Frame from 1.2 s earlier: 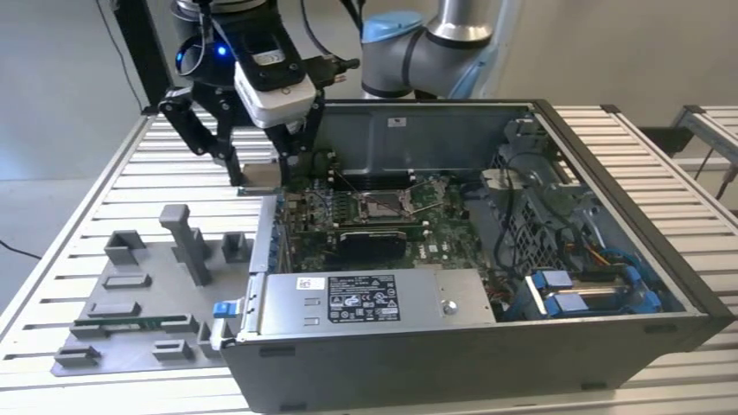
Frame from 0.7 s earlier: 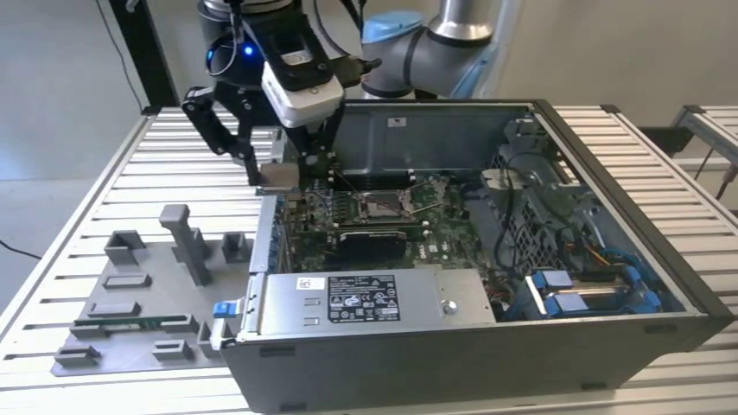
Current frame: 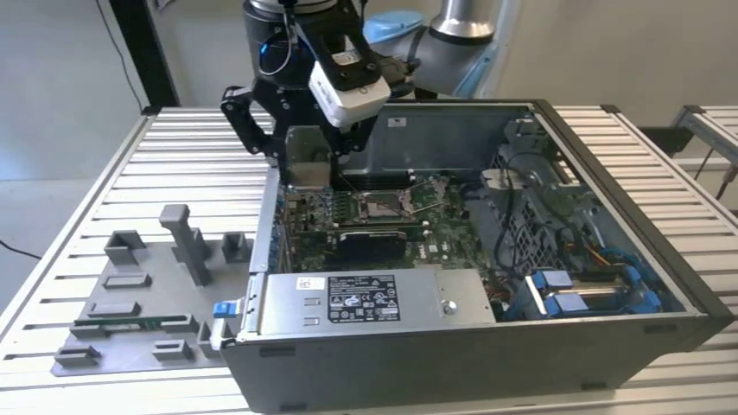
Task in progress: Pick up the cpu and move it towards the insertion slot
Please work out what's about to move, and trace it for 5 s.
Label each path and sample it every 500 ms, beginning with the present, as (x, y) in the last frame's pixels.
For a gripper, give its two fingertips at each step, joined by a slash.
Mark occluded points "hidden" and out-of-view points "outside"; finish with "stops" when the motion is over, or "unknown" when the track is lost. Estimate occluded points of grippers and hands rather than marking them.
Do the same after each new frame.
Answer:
square silver CPU: (309, 175) (331, 175) (353, 175) (374, 174) (396, 173) (411, 173) (417, 173) (415, 166) (411, 160) (408, 152) (404, 144)
gripper: (317, 183)/(317, 183) (338, 183)/(338, 183) (359, 183)/(359, 183) (379, 183)/(379, 183) (399, 183)/(399, 183) (417, 183)/(417, 183) (418, 183)/(418, 183) (416, 177)/(416, 177) (412, 167)/(412, 167) (409, 159)/(409, 159) (405, 151)/(405, 151)

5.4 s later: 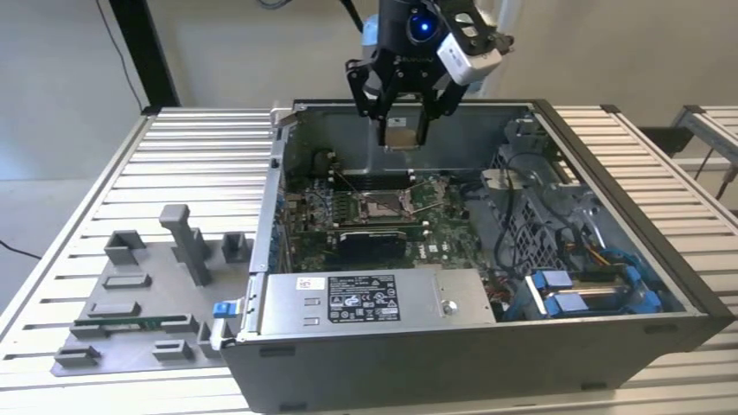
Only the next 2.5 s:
square silver CPU: (401, 138) (398, 133) (396, 127) (394, 122) stops
gripper: (403, 145)/(403, 145) (399, 137)/(399, 137) (396, 132)/(396, 132) (395, 127)/(395, 127) stops

